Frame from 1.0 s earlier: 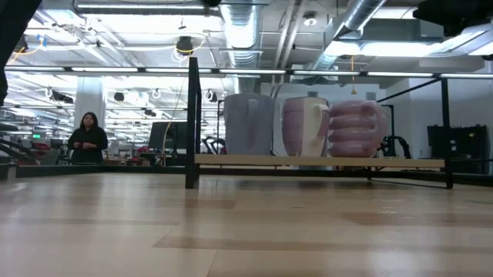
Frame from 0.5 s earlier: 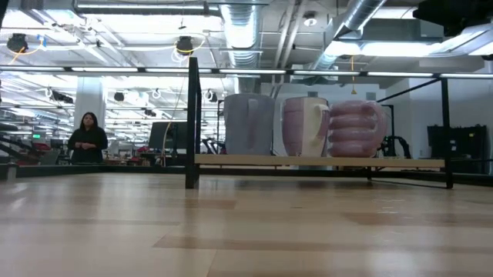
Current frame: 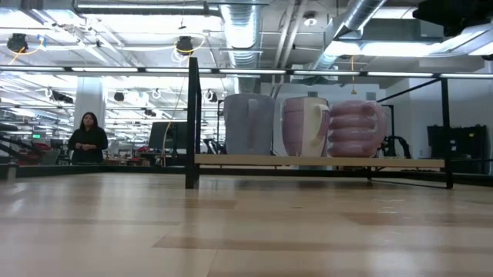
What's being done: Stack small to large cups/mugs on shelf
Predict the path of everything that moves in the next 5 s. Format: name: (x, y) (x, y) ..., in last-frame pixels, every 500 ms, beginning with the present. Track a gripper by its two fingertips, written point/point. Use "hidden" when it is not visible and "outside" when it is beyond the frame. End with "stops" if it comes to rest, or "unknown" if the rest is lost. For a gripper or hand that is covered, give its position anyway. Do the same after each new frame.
robot's left gripper: outside outside outside (159, 18)/(156, 3) (162, 47)/(158, 37) (151, 19)/(139, 4) (151, 42)/(141, 29) (151, 48)/(142, 35) (153, 53)/(147, 43) (153, 58)/(150, 50) (153, 60)/(149, 53)
robot's right gripper: (425, 9)/(419, 15) (425, 9)/(419, 15) (425, 9)/(418, 16) (425, 10)/(418, 16) (425, 9)/(418, 15) (425, 9)/(418, 15) (425, 2)/(419, 12) (415, 8)/(410, 14) (405, 29)/(406, 31) (399, 57)/(406, 56) (399, 72)/(408, 70)

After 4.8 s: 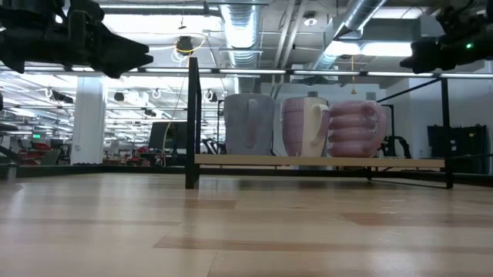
robot's left gripper: (153, 58)/(150, 50) (153, 60)/(149, 53) (151, 74)/(147, 67) (151, 63)/(144, 55) (150, 69)/(141, 59) (140, 59)/(128, 48) (137, 70)/(125, 58) stops
robot's right gripper: (401, 62)/(409, 61) (396, 85)/(403, 84) (395, 92)/(403, 93) (396, 95)/(404, 96) stops

